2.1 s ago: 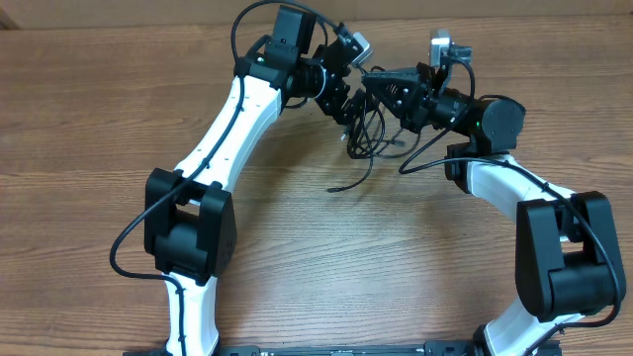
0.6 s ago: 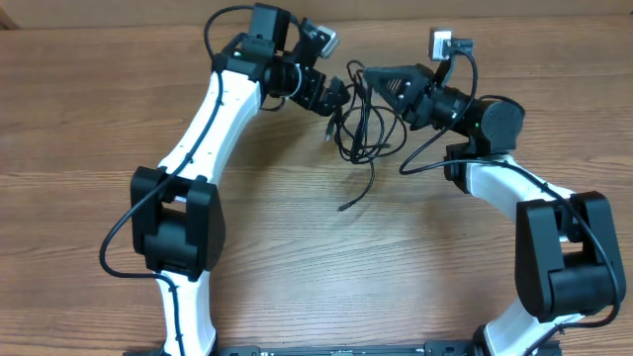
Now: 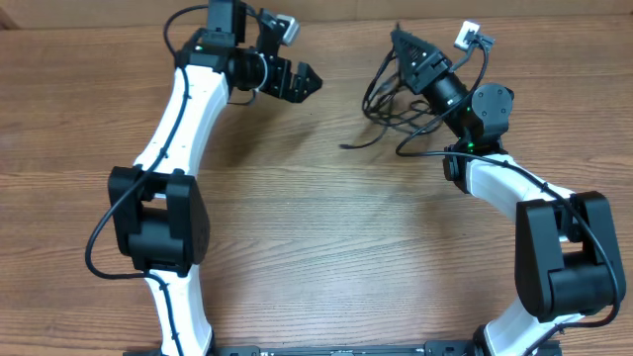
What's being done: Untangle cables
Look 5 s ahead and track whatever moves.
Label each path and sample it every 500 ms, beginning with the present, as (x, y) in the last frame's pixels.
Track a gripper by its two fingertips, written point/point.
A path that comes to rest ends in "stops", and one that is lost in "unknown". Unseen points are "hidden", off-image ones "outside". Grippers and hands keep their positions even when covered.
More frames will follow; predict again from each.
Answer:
tangled black cable bundle: (395, 97) (389, 87) (395, 90) (393, 96) (389, 100) (364, 102) (322, 103) (280, 105) (262, 96) (275, 95) (273, 87)
robot's left gripper: (290, 72)/(323, 83) (340, 82)/(371, 99) (353, 89)/(374, 120) (365, 84)/(383, 123) (371, 91)/(371, 92) (348, 86)/(349, 86) (299, 52)/(300, 52) (261, 107)/(262, 107) (234, 105)/(235, 106) (246, 107)/(247, 108) (244, 98)/(244, 99)
robot's right gripper: (398, 34)/(398, 34) (410, 27)/(410, 27) (411, 29)/(411, 29) (403, 32)/(403, 32) (393, 39)/(393, 39) (397, 43)/(409, 57) (385, 68)/(391, 76) (361, 87)/(364, 95) (341, 125)/(339, 125) (334, 133)/(332, 129) (353, 103)/(355, 105)

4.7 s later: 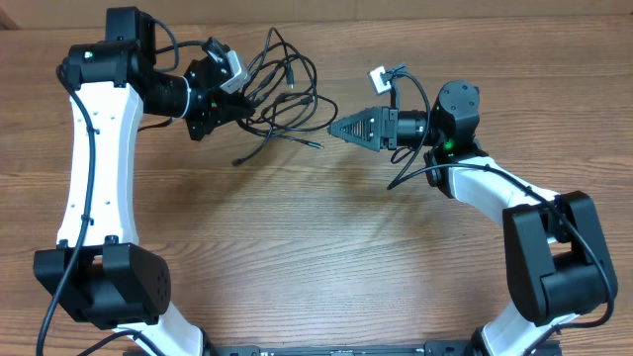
tangled black cable bundle: (281, 97) (269, 80) (278, 66) (292, 65) (300, 63) (310, 67) (289, 63) (294, 62) (305, 64) (317, 66) (316, 65)
robot's left gripper: (251, 109)/(252, 110) (240, 90)/(241, 90) (242, 68)/(242, 68) (260, 57)/(260, 56) (272, 58)/(272, 57) (272, 57)/(272, 57) (257, 53)/(257, 52) (274, 56)/(274, 56) (295, 60)/(295, 60) (298, 61)/(298, 61) (276, 52)/(276, 51)
robot's right gripper: (333, 129)/(332, 125) (361, 94)/(365, 96) (362, 89)/(367, 82) (339, 88)/(346, 84) (340, 80)/(351, 76) (353, 74)/(354, 74) (356, 70)/(366, 70) (346, 72)/(365, 72) (344, 74)/(359, 74) (357, 76)/(357, 76) (411, 84)/(411, 84)

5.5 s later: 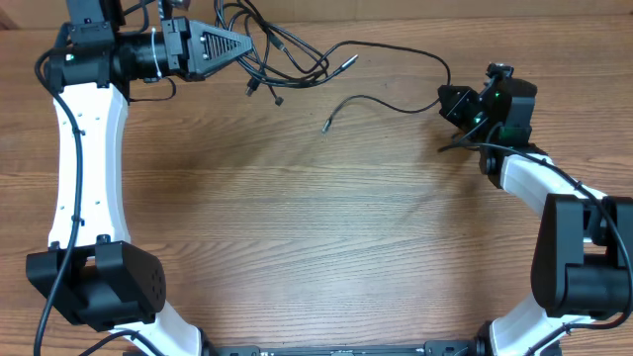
tangled black cable bundle: (297, 59) (291, 55) (291, 64) (302, 96) (315, 123) (327, 147) (333, 162) (323, 158) (326, 159) (328, 161) (332, 163)
robot's left gripper: (249, 43)/(249, 43) (248, 42)/(248, 42) (246, 47)/(247, 47) (277, 105)/(277, 106) (285, 125)/(285, 126) (292, 167)/(292, 168) (297, 165)/(296, 167) (279, 158)/(278, 159) (285, 158)/(285, 159) (295, 164)/(295, 165) (298, 168)/(297, 169)
robot's right gripper: (443, 91)/(443, 91) (415, 73)/(437, 82) (404, 81)/(414, 76) (380, 90)/(388, 81) (359, 99)/(370, 86) (357, 102)/(372, 77) (357, 104)/(372, 76) (357, 107)/(371, 76) (356, 127)/(362, 88) (350, 122)/(359, 83) (350, 106)/(366, 68)

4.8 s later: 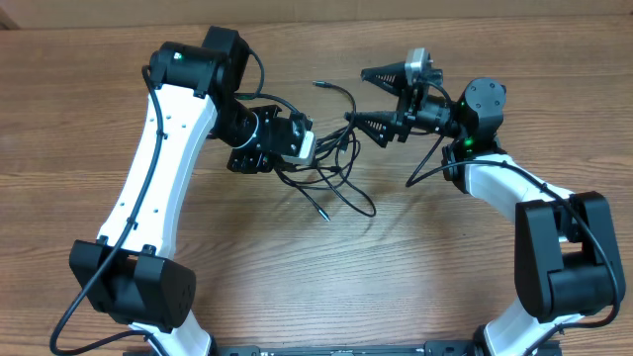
tangled black cable bundle: (326, 161) (341, 166) (335, 164) (331, 160) (327, 153) (323, 154) (327, 167) (332, 172) (334, 174) (337, 169) (352, 148)
robot's left gripper: (295, 166)/(294, 167) (311, 171)/(311, 172) (311, 176)/(311, 178) (298, 169)/(298, 170) (301, 146)/(301, 148) (290, 163)/(290, 164) (294, 169)/(293, 170) (309, 174)/(309, 176) (312, 167)/(312, 168) (314, 146)/(304, 190) (288, 127)/(291, 174)
robot's right gripper: (350, 112)/(364, 73) (349, 105)/(366, 67) (358, 84)/(385, 58) (383, 89)/(410, 78) (377, 117)/(388, 98) (376, 124)/(385, 95) (362, 142)/(365, 99) (338, 164)/(336, 122) (328, 161)/(327, 144) (329, 144)/(329, 144) (371, 109)/(371, 109)

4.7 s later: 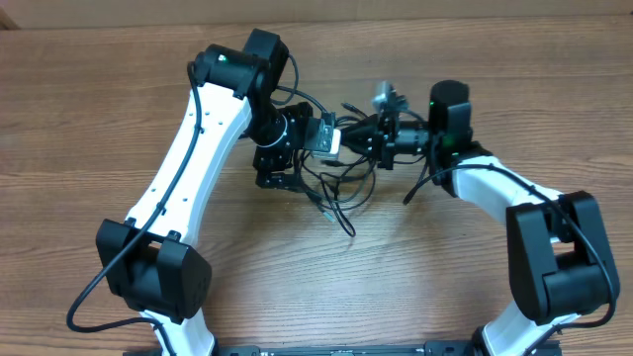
tangled black cable bundle: (339, 166) (360, 135) (360, 134) (360, 133) (360, 133) (360, 133) (360, 132) (362, 132) stops
robot's left gripper: (309, 142)/(301, 190) (288, 110)/(300, 155) (293, 98)/(322, 133) (304, 95)/(328, 119) (305, 93)/(332, 117) (304, 99)/(329, 119) (320, 110)/(321, 111) (313, 102)/(341, 124) (328, 106)/(344, 119) (336, 112)/(336, 112) (336, 110)/(336, 110)
robot's right gripper: (342, 132)/(342, 132) (370, 108)/(370, 108) stops

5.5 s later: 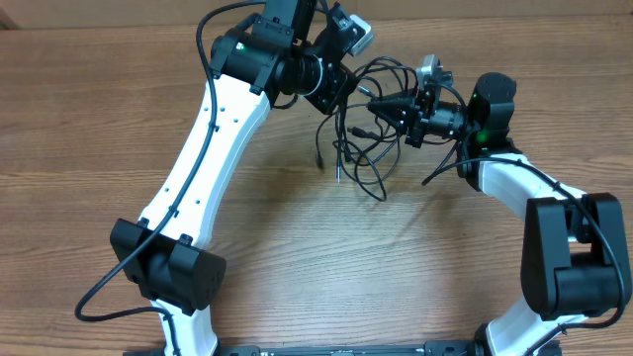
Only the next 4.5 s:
tangled black cable bundle: (367, 125) (367, 120) (364, 115) (359, 115) (357, 119) (356, 121) (356, 122) (356, 122) (355, 127) (357, 133)
robot's left gripper: (355, 87)/(355, 87) (374, 58)/(374, 58) (366, 39)/(367, 39) (339, 31)/(339, 31) (317, 41)/(329, 34) (286, 71)/(329, 60) (258, 72)/(306, 77) (236, 67)/(286, 79) (290, 79)/(323, 106) (306, 83)/(327, 111)

